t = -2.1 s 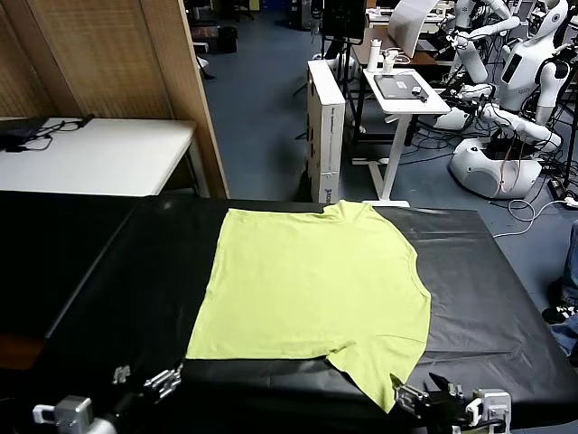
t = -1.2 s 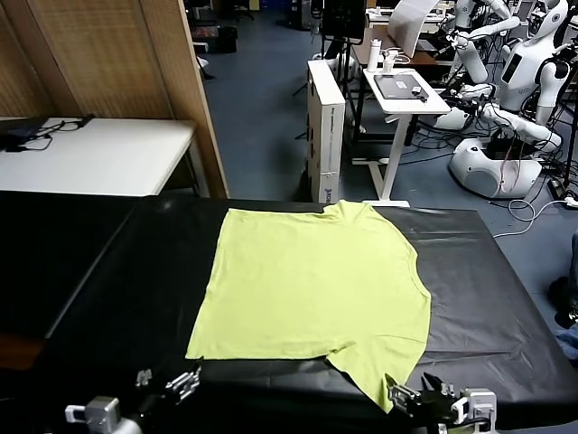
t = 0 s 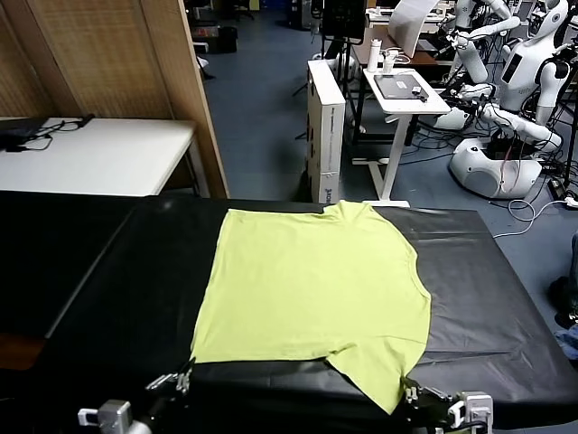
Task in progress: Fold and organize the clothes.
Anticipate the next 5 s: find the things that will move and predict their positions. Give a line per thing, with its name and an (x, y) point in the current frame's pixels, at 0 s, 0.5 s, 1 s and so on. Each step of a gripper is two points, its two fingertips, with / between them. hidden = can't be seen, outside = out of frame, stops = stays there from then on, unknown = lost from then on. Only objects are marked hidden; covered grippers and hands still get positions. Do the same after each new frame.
lime green T-shirt: (317, 292) (312, 306) (309, 293) (309, 276) (309, 270) (309, 269) (309, 269) (309, 269) (308, 270) (300, 281) (287, 304)
robot's left gripper: (192, 360)/(195, 360) (183, 356)/(186, 356) (188, 312)/(191, 312) (194, 292)/(197, 291) (195, 284)/(198, 284) (200, 280)/(203, 280) (180, 295)/(213, 295) (183, 308)/(217, 307) (200, 311)/(204, 311) (180, 324)/(183, 324) (157, 339)/(161, 339)
robot's right gripper: (409, 380)/(405, 380) (403, 351)/(399, 351) (401, 295)/(398, 295) (395, 269)/(392, 269) (393, 264)/(390, 265) (396, 268)/(385, 269) (428, 287)/(393, 295) (439, 304)/(405, 311) (420, 309)/(416, 310) (412, 338)/(409, 339) (403, 358)/(399, 359)

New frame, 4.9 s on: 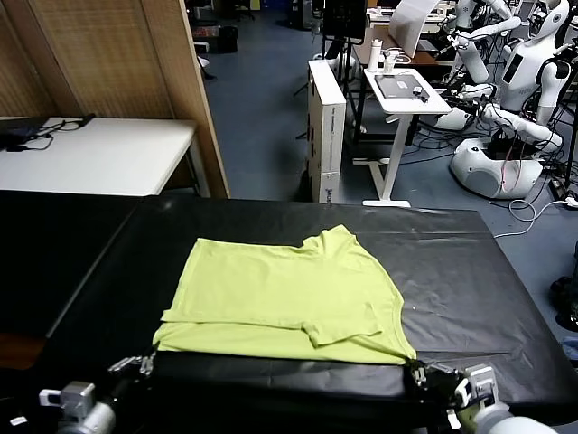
lime green T-shirt: (287, 304) (283, 306) (283, 306) (283, 306) (283, 306) (283, 306) (283, 305) (283, 304) (282, 303) (281, 309) (280, 320)
robot's left gripper: (158, 339)/(162, 339) (136, 346)/(162, 346) (132, 312)/(170, 311) (156, 269)/(188, 269) (176, 240)/(206, 240) (184, 240)/(213, 239) (189, 239)/(216, 238) (202, 239)/(204, 239) (194, 236)/(196, 236) (173, 255)/(176, 255) (171, 280)/(174, 280)
robot's right gripper: (404, 357)/(400, 358) (417, 356)/(379, 366) (411, 294)/(376, 303) (393, 247)/(363, 253) (379, 235)/(351, 240) (373, 234)/(345, 238) (369, 237)/(343, 241) (352, 233)/(350, 234) (361, 230)/(359, 231) (369, 252)/(366, 252) (372, 305)/(370, 307)

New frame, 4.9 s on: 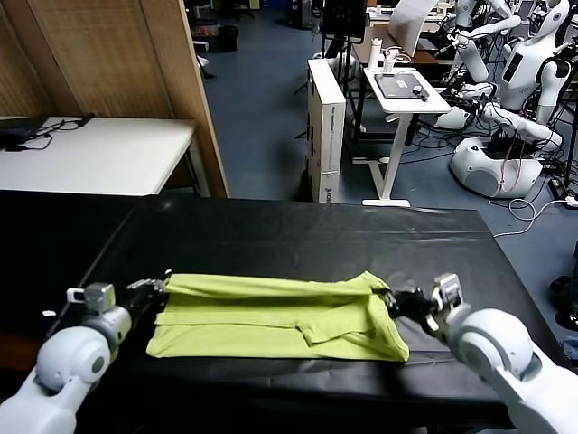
robot's left gripper: (172, 274)/(175, 274) (167, 305)/(170, 305) (139, 300)/(175, 298) (156, 285)/(189, 282) (160, 288)/(192, 286) (176, 286)/(179, 286) (169, 286)/(173, 285) (149, 303)/(179, 297) (143, 311)/(172, 306) (152, 320)/(181, 315) (151, 317)/(180, 312)
robot's right gripper: (373, 298)/(371, 299) (371, 314)/(367, 316) (394, 289)/(362, 302) (396, 268)/(365, 273) (384, 274)/(362, 277) (378, 275)/(375, 276) (379, 272)/(368, 273) (400, 254)/(369, 259) (408, 256)/(376, 261) stops

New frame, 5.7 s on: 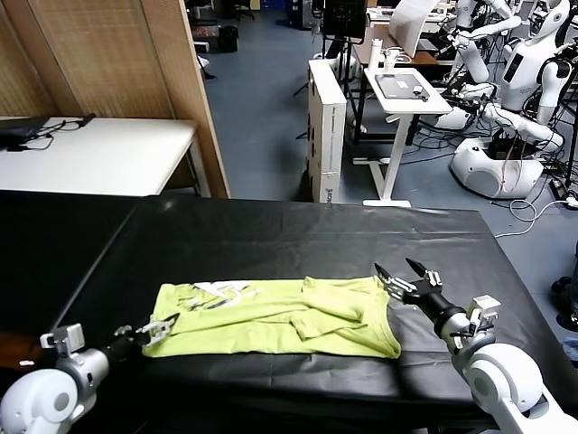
lime green T-shirt: (275, 317) (253, 316) (232, 315) (220, 315) (243, 316) (261, 315) (267, 315) stops
robot's left gripper: (155, 322)/(184, 317) (167, 321)/(188, 317) (163, 312)/(168, 311) (113, 297)/(118, 297) (197, 297)/(201, 296) (261, 295)/(265, 295) (279, 298)/(283, 298) (293, 299)/(297, 299) (298, 310)/(313, 310) (292, 303)/(323, 303) (241, 295)/(273, 294)
robot's right gripper: (407, 256)/(375, 260) (406, 257)/(374, 262) (403, 257)/(371, 262) (402, 260)/(370, 264) (419, 271)/(385, 275) (426, 286)/(391, 290) (419, 285)/(385, 289) (420, 285)/(386, 289) (412, 287)/(378, 293) (380, 279)/(349, 294) (327, 289)/(298, 313)

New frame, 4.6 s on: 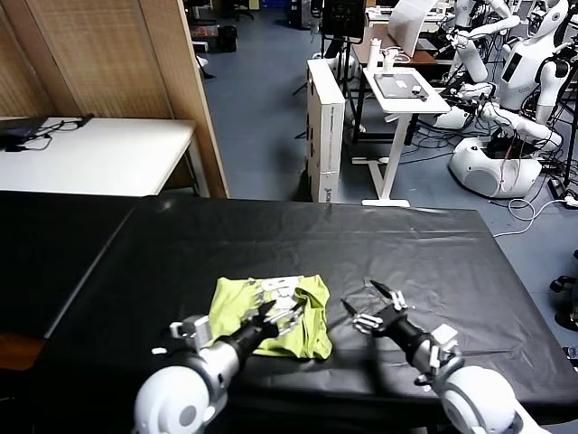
lime green T-shirt: (270, 316) (270, 316) (270, 316) (270, 316) (270, 316) (270, 316) (270, 316) (240, 313) (167, 295) (173, 289) (227, 305)
robot's left gripper: (282, 301)/(314, 301) (235, 296)/(267, 294) (220, 304)/(252, 301) (208, 301)/(241, 299) (209, 299)/(240, 295) (206, 306)/(233, 298) (213, 307)/(233, 300) (205, 296)/(209, 294) (124, 266)/(128, 266) (173, 257)/(177, 257) (271, 282)/(276, 281)
robot's right gripper: (370, 278)/(340, 296) (319, 289)/(291, 314) (340, 274)/(312, 294) (352, 270)/(322, 285) (359, 256)/(327, 270) (360, 257)/(328, 272) (359, 258)/(327, 273) (366, 259)/(333, 272) (368, 262)/(336, 273) (365, 269)/(332, 281) (353, 277)/(322, 289)

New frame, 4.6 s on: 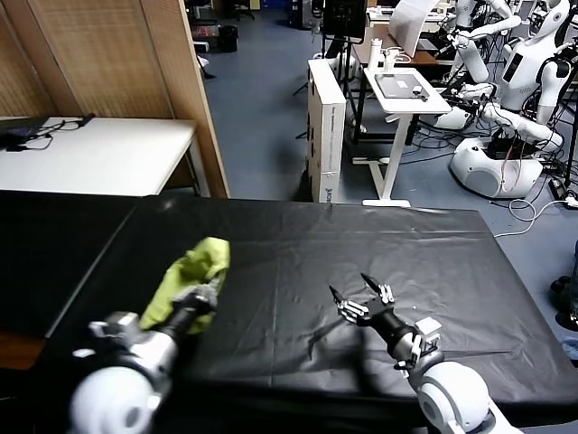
lime green T-shirt: (186, 291) (238, 308) (238, 308) (240, 308) (263, 305) (284, 302) stops
robot's left gripper: (202, 265)/(206, 265) (271, 283)/(282, 282) (241, 287)/(272, 284) (216, 289)/(248, 285) (207, 291)/(239, 287) (202, 295)/(234, 290) (167, 289)/(207, 291) (145, 320)/(189, 324) (133, 331)/(178, 335) (130, 341)/(175, 344) (133, 348)/(177, 352)
robot's right gripper: (363, 270)/(331, 282) (349, 280)/(318, 291) (320, 297)/(290, 304) (300, 304)/(280, 307) (325, 294)/(322, 295) (362, 275)/(333, 285) (423, 246)/(383, 255) (468, 302)/(422, 306) (472, 335)/(425, 338) (468, 342)/(422, 345) (462, 354)/(416, 357)

